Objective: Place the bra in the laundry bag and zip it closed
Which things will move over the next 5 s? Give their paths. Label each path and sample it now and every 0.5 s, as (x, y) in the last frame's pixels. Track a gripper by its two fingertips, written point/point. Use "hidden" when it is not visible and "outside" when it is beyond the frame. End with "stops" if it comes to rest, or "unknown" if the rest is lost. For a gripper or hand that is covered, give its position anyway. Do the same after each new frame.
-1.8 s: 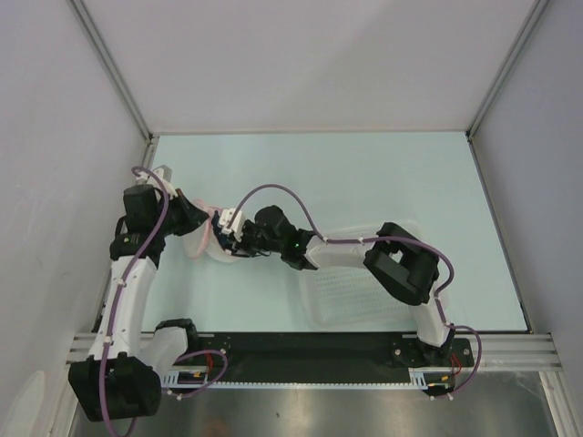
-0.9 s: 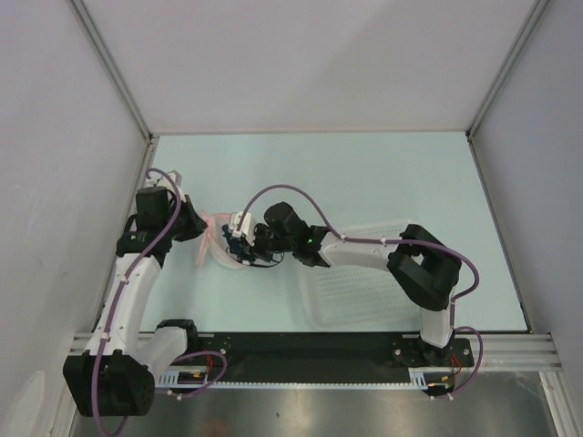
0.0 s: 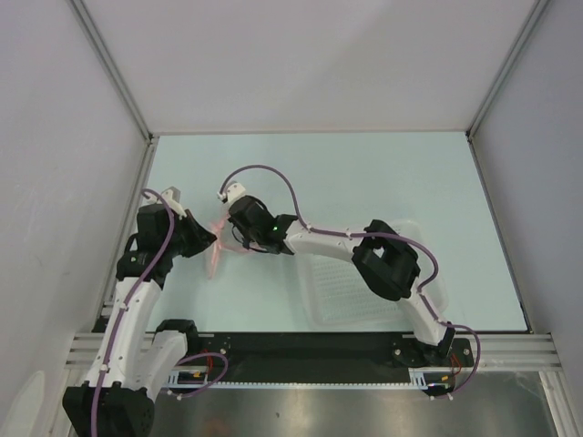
dark navy bra: (246, 239) (253, 243) (255, 239) (255, 236) (256, 233) (255, 230) stops
robot's left gripper: (215, 237)/(215, 237) (230, 246)/(230, 246) (237, 244)/(237, 244) (238, 235)/(238, 235) (231, 233)/(231, 233) (228, 234)/(228, 234) (228, 234)/(228, 234) (228, 235)/(228, 235) stops
robot's right gripper: (247, 224)/(247, 223) (252, 224)/(252, 224) (255, 219)/(258, 219) (247, 227)/(270, 226) (241, 225)/(271, 217) (246, 230)/(272, 220) (271, 230)/(273, 230) (244, 237)/(246, 236) (239, 241)/(248, 239) (257, 215)/(276, 209) (268, 225)/(281, 221)

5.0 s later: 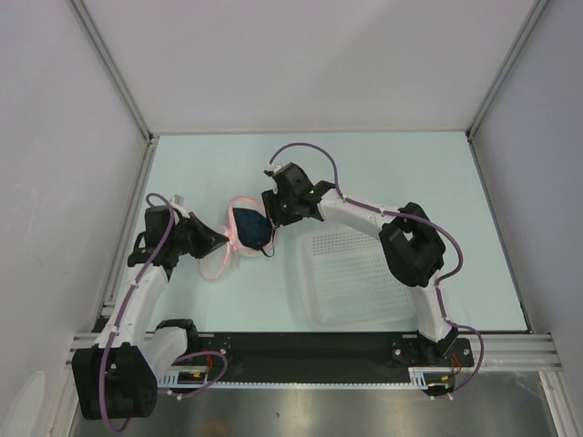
pink-trimmed white mesh laundry bag: (241, 236) (240, 229) (247, 232) (244, 239) (244, 239) (239, 233) (247, 229) (256, 229) (258, 229) (256, 230) (253, 230)
robot's left gripper: (227, 239)/(227, 239) (214, 232)/(214, 232) (208, 234)/(208, 234) (181, 259)/(196, 240) (190, 286)/(198, 269) (188, 269)/(188, 269) (197, 224)/(197, 224) (248, 189)/(248, 189) (272, 193)/(278, 193) (223, 176)/(246, 169) (233, 196)/(243, 189)
robot's right gripper: (268, 225)/(281, 221) (275, 209)/(275, 209) (278, 214)/(278, 214) (291, 217)/(291, 217) (285, 214)/(285, 214) (284, 214)/(284, 214) (277, 206)/(277, 206) (278, 203)/(278, 203) (301, 204)/(313, 206) (280, 202)/(306, 211) (254, 240)/(266, 242)

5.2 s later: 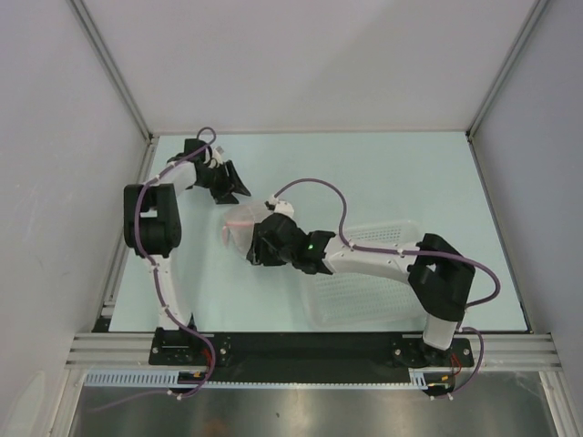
pink-trimmed white mesh laundry bag: (251, 230) (256, 233) (259, 229) (259, 227) (258, 227) (258, 227) (258, 226) (260, 224) stops
robot's left gripper: (240, 202)/(250, 195) (241, 228)/(251, 221) (238, 247)/(247, 238) (224, 228)/(237, 219) (227, 240)/(239, 234) (240, 251)/(253, 249) (246, 266)/(255, 265) (251, 263)/(262, 260) (258, 248)/(264, 246) (254, 243)/(262, 241) (251, 235)/(261, 233)
robot's right gripper: (249, 255)/(262, 255) (263, 244)/(276, 244) (281, 208)/(295, 210) (292, 204)/(321, 202) (260, 242)/(285, 243) (259, 237)/(279, 242) (263, 241)/(272, 245) (265, 233)/(266, 234) (263, 231)/(264, 232) (263, 229)/(264, 230) (262, 225)/(263, 226)

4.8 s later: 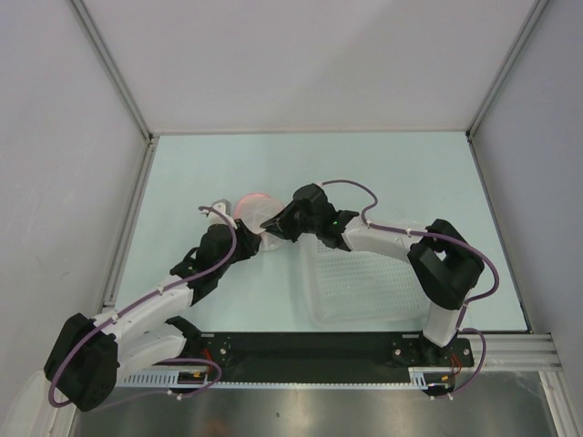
pink-trimmed white mesh laundry bag: (261, 221) (261, 220) (260, 220) (259, 220) (260, 219) (268, 224) (272, 225) (273, 229) stops
robot's left gripper: (252, 238)/(259, 236) (252, 232)/(260, 231) (254, 228)/(257, 227) (250, 226)/(250, 226) (250, 228)/(250, 228) (264, 229)/(264, 229) (274, 234)/(274, 234) (273, 249)/(273, 249) (271, 247)/(271, 247) (260, 239)/(260, 239) (247, 236)/(247, 236)
robot's right gripper: (262, 227)/(263, 228) (262, 224)/(263, 225) (261, 222)/(261, 223) (260, 220)/(260, 222) (261, 217)/(262, 218) (282, 215)/(300, 224) (281, 233)/(305, 225) (291, 246)/(299, 221) (273, 246)/(274, 234) (268, 230)/(268, 230) (289, 226)/(289, 226)

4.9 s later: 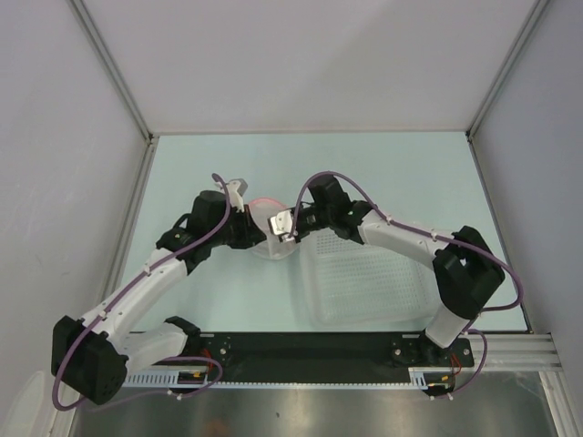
pink-trimmed white mesh laundry bag: (272, 229) (273, 241) (272, 249) (268, 250) stops
robot's left gripper: (262, 236)/(262, 236) (241, 230)/(248, 230) (247, 233)/(255, 233) (254, 243)/(258, 243) (257, 234)/(266, 234) (260, 230)/(265, 231) (261, 232)/(266, 232) (263, 232)/(263, 232) (239, 229)/(239, 229) (259, 235)/(271, 239) (258, 233)/(267, 235)
robot's right gripper: (273, 227)/(273, 227) (286, 240)/(286, 240) (276, 233)/(276, 233) (272, 234)/(272, 234) (268, 234)/(268, 234) (268, 234)/(268, 234) (267, 234)/(267, 234) (268, 233)/(268, 233) (277, 232)/(277, 232) (275, 232)/(275, 231) (271, 232)/(271, 232)

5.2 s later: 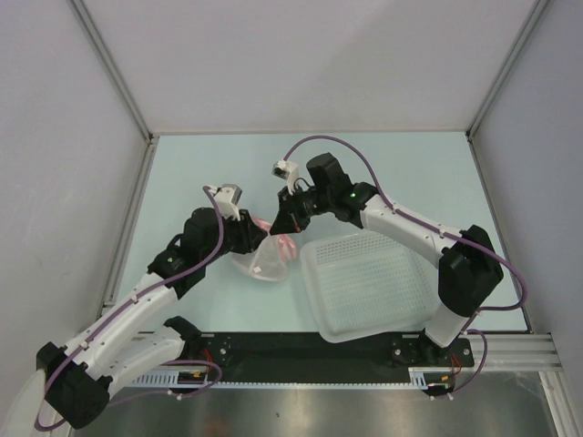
robot's left gripper: (258, 231)/(266, 232) (263, 227)/(263, 227) (248, 221)/(248, 221) (256, 233)/(266, 236) (262, 231)/(269, 232) (260, 227)/(268, 228) (264, 223)/(264, 223) (255, 225)/(255, 225) (245, 217)/(245, 217) (260, 228)/(260, 228) (263, 232)/(263, 232)
robot's right gripper: (271, 232)/(271, 232) (271, 231)/(271, 231) (271, 233)/(271, 233) (271, 231)/(272, 231) (271, 231)/(271, 231) (271, 231)/(271, 231) (270, 230)/(270, 230) (273, 227)/(273, 227) (269, 207)/(271, 197) (281, 240)/(282, 216) (266, 235)/(266, 223)

